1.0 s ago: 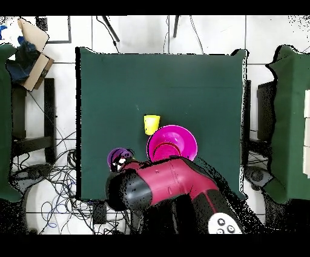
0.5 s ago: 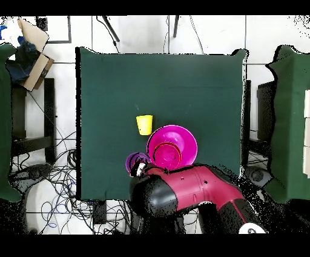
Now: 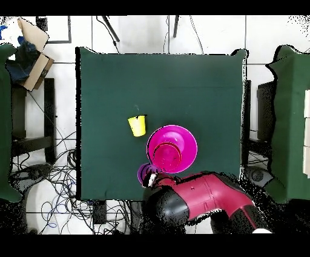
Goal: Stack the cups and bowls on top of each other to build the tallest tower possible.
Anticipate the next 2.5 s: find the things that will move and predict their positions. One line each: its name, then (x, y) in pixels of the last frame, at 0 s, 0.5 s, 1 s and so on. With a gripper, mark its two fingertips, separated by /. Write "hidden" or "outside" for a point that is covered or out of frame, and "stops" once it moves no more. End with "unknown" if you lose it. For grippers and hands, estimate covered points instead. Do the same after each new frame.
purple cup: (149, 174) (158, 183) (160, 188) (164, 196) (170, 202) (174, 205)
gripper: (161, 173)/(161, 173) (168, 181)/(168, 181) (170, 185)/(170, 185) (173, 190)/(173, 190) (181, 202)/(181, 202) (182, 195)/(182, 195)

